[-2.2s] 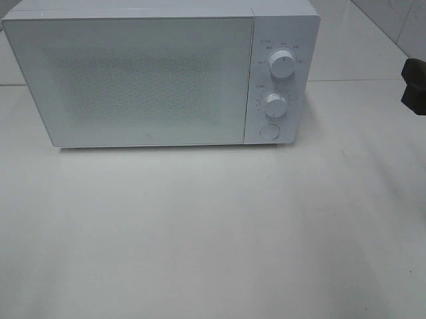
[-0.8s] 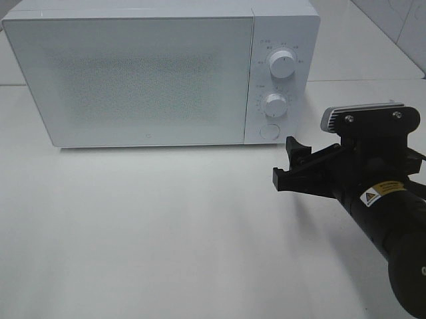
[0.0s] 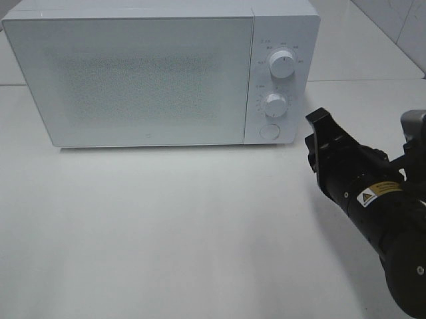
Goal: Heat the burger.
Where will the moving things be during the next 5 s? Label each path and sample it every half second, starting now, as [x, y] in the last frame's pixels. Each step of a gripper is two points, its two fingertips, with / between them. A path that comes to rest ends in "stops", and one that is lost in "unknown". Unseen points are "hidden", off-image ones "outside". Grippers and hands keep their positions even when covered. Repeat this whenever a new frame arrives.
white microwave door: [138, 82] [138, 82] [138, 82] [138, 82] [138, 82] [138, 82] [138, 82] [138, 82] [123, 98] [94, 129] [71, 149]
right gripper: [306, 139]/[309, 141] [302, 139]/[304, 142] [292, 137]/[294, 140] [283, 134]/[284, 137] [275, 133]/[275, 136] [270, 131]/[270, 135] stops

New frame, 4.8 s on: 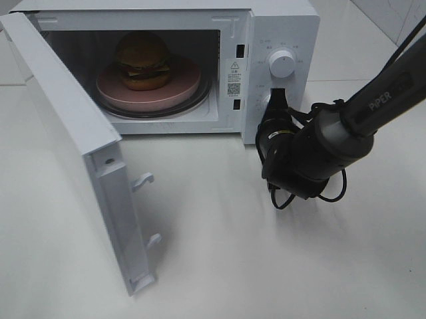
white microwave door: [79, 145] [62, 153] [46, 162] [40, 165] stops
right gripper: [268, 128]/[268, 131] [267, 131]/[268, 134] [266, 134]/[268, 137] [263, 135]/[266, 138] [258, 134]/[261, 136] [259, 130]/[263, 132] [271, 120]/[278, 125] [273, 110]/[275, 128] [247, 111]/[247, 137] [216, 106]/[216, 133] [188, 102]/[188, 128]

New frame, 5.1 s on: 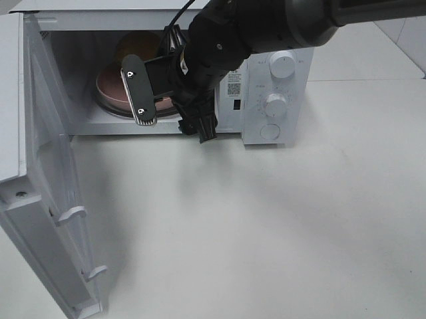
pink plate: [148, 84] [148, 84] [148, 84] [148, 84] [157, 85] [162, 88] [162, 91] [158, 94] [155, 98] [160, 110] [181, 123]
burger: [142, 61] [142, 61] [142, 61] [142, 61] [152, 62] [157, 65] [156, 68] [153, 70] [150, 73] [154, 84] [172, 95]
right gripper: [182, 101]/[182, 128] [170, 100]/[170, 127] [165, 100]/[165, 126] [165, 99]/[166, 124] [166, 104]/[166, 114] [170, 107]/[170, 114] [172, 111]/[172, 117] [173, 115]/[173, 122] [173, 120]/[173, 127] [184, 131]/[184, 139] [209, 142]/[209, 150]

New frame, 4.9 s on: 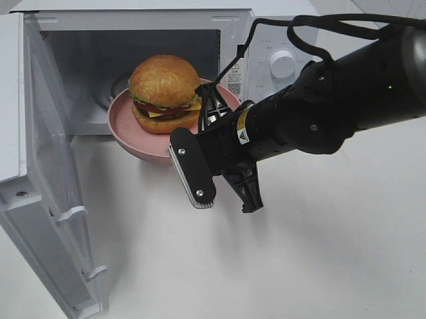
pink plate: [174, 122] [206, 128] [230, 134] [275, 138] [319, 143] [358, 145] [396, 146] [425, 150] hidden hidden hidden
burger: [166, 94] [198, 96] [226, 97] [272, 101] [318, 104] [357, 107] [395, 111] [425, 117] hidden hidden hidden
right gripper: [202, 141]/[202, 149] [238, 145]/[238, 154] [272, 151]/[270, 159] [324, 155]/[322, 164] [377, 159]/[374, 169] outside outside outside outside outside [425, 201]/[425, 209]

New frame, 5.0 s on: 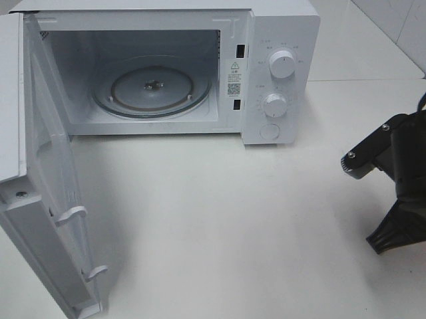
right gripper: [425, 199]/[425, 208] [415, 220]/[411, 228] [412, 227]/[400, 245] [403, 224]/[383, 252] [393, 216]/[377, 244] [417, 239]/[414, 261] outside outside outside outside outside

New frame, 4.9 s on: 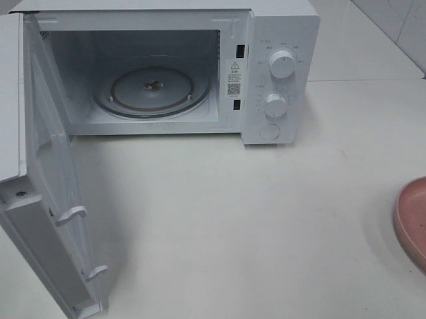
white microwave door: [40, 165] [40, 165] [40, 165] [40, 165] [40, 165] [40, 165] [40, 165] [45, 163] [110, 130] [123, 108] [137, 87]
left gripper: outside outside outside outside outside outside outside outside [68, 98]/[71, 103] [105, 80]/[109, 84] [142, 62]/[147, 65]

